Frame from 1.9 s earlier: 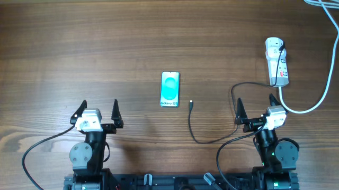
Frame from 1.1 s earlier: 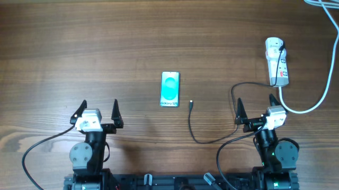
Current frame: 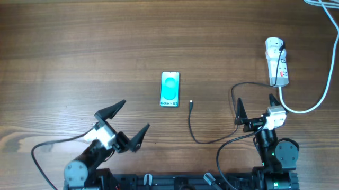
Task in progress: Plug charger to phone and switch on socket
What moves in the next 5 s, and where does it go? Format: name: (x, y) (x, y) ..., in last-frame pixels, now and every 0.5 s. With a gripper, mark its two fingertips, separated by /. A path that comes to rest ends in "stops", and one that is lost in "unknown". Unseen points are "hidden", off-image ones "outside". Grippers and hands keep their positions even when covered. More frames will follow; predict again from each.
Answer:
robot's left gripper: (125, 100)/(147, 122) (119, 85)/(142, 109) (152, 72)/(157, 86) (135, 78)/(162, 74) (153, 80)/(180, 75) (146, 82)/(173, 77) (158, 75)/(184, 74) (160, 76)/(185, 75) (161, 78)/(185, 77) (159, 83)/(183, 82) (161, 84)/(185, 84)

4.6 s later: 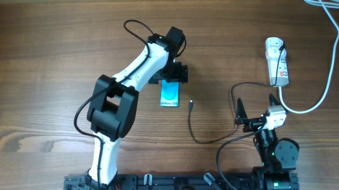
robot's left gripper: (159, 83)/(183, 82) (162, 86)/(186, 86) (159, 86)/(182, 88) (157, 85)/(181, 86) (158, 86)/(181, 86) (159, 87)/(182, 87) (158, 89)/(181, 89) (158, 89)/(181, 89) (160, 89)/(179, 89) (160, 91)/(177, 90) (168, 90)/(185, 85)

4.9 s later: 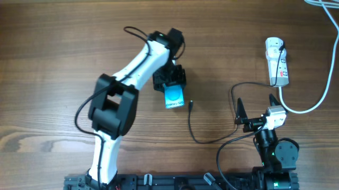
phone with turquoise screen: (173, 90) (174, 77) (175, 64) (176, 52) stops
robot's left gripper: (166, 91)/(183, 88) (182, 72)/(190, 57) (180, 62)/(183, 43) (175, 60)/(177, 41) stops
robot's right gripper: (240, 99)/(269, 95) (240, 99)/(269, 95) (240, 99)/(269, 95) (240, 99)/(269, 95) (240, 98)/(268, 96) (259, 92)/(249, 102) (253, 94)/(268, 90) (234, 83)/(255, 86) (223, 104)/(244, 108) (223, 91)/(244, 96) (208, 110)/(233, 109)

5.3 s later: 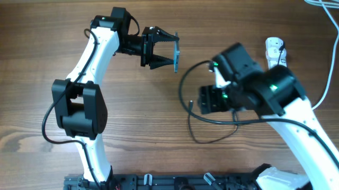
phone with turquoise screen: (176, 52) hidden hidden hidden hidden hidden hidden hidden hidden hidden (185, 51)
robot's left gripper: (175, 60)/(177, 41) (175, 60)/(177, 41) (175, 60)/(177, 41) (175, 60)/(177, 41) (175, 60)/(177, 40) (175, 60)/(177, 40) (175, 60)/(177, 40) (175, 60)/(177, 40) (174, 61)/(176, 37) (175, 62)/(177, 33) (175, 62)/(177, 33)
robot's right gripper: (199, 103)/(222, 100) (161, 81)/(188, 76) (163, 63)/(188, 62) (168, 57)/(186, 56) (166, 56)/(183, 55) (169, 55)/(182, 54) (171, 54)/(179, 54) (173, 54)/(177, 54) (175, 54)/(176, 54) (180, 50)/(181, 50) (187, 50)/(188, 51)

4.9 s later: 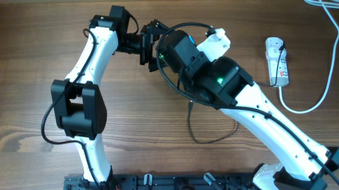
phone with turquoise screen: (185, 51) hidden hidden hidden hidden hidden hidden hidden (164, 65) (150, 70) (145, 69)
robot's left gripper: (175, 62)/(177, 33) (175, 59)/(176, 37) (175, 56)/(176, 39) (175, 53)/(176, 43) (175, 53)/(176, 42) (175, 51)/(176, 45) (176, 48)/(176, 48) (174, 53)/(174, 53) (161, 63)/(162, 63) (147, 68)/(147, 68) (141, 67)/(141, 66)
robot's right gripper: (187, 51)/(188, 52) (186, 51)/(186, 53) (179, 53)/(179, 54) (178, 51)/(178, 52) (178, 51)/(178, 52) (178, 51)/(179, 53) (178, 44)/(180, 59) (205, 33)/(220, 64) (202, 72)/(237, 78) (195, 81)/(225, 83) (188, 101)/(210, 103)

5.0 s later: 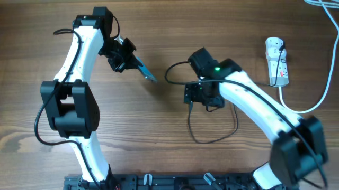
phone with turquoise screen: (145, 69) (144, 68) (143, 68) (143, 68) (143, 68) (143, 67) (150, 63) (173, 47) (181, 50) (189, 53) (196, 56)
black charger cable: (234, 103) (234, 103) (234, 103) (234, 103) (234, 103) (234, 103) (233, 102) (230, 98) (230, 95) (230, 93) (230, 91)
robot's left gripper: (141, 67)/(141, 66) (141, 66)/(141, 66) (141, 66)/(141, 66) (141, 66)/(141, 66) (141, 66)/(141, 66) (141, 66)/(141, 66) (146, 60)/(146, 59) (183, 47)/(183, 47) (194, 52)/(194, 52) stops
robot's right gripper: (188, 101)/(210, 103) (182, 108)/(200, 109) (184, 109)/(198, 110) (188, 110)/(195, 111) (190, 111)/(193, 111) (191, 111)/(193, 111) (192, 113)/(192, 113) (190, 108)/(190, 108) (190, 102)/(191, 102) (191, 93)/(192, 93) (192, 93)/(192, 93)

